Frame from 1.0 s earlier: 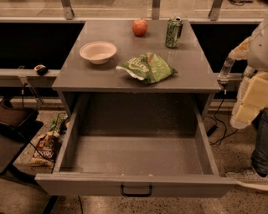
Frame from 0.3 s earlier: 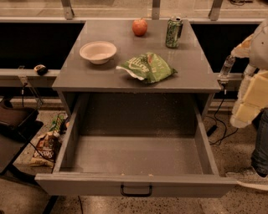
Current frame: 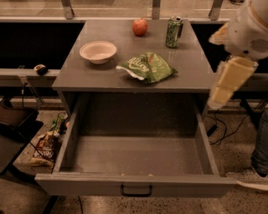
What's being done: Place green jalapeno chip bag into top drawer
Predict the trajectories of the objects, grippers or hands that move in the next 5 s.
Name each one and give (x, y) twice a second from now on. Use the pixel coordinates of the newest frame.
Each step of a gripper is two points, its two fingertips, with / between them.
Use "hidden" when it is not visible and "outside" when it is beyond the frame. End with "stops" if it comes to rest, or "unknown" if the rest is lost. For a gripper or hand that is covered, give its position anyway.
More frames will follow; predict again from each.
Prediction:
green jalapeno chip bag: (147, 68) (147, 68) (147, 68) (147, 68) (147, 68) (146, 67) (142, 67) (139, 66) (137, 67) (137, 69) (138, 79)
robot gripper: (214, 105)/(210, 40) (189, 81)/(185, 23) (178, 75)/(175, 19) (169, 79)/(171, 29) (159, 82)/(162, 44) (152, 81)/(154, 56) (149, 76)/(150, 58) (147, 72)/(146, 60) (143, 70)/(143, 62) (143, 70)/(142, 62) (140, 78)/(140, 71)

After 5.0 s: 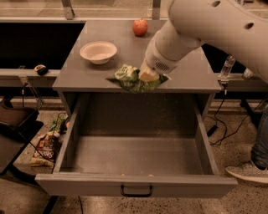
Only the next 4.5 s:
green jalapeno chip bag: (138, 79) (147, 83) (164, 93) (173, 101) (176, 108) (170, 111) (164, 115) (161, 118) (161, 118) (156, 130)
robot gripper: (140, 78)/(140, 71) (148, 81)/(148, 74) (167, 93)/(167, 85) (182, 102)/(182, 93) (186, 110)/(186, 101) (178, 112)/(179, 104) (172, 116)/(173, 108) (169, 119)/(169, 111) (169, 119)/(169, 111) (164, 123)/(167, 112)

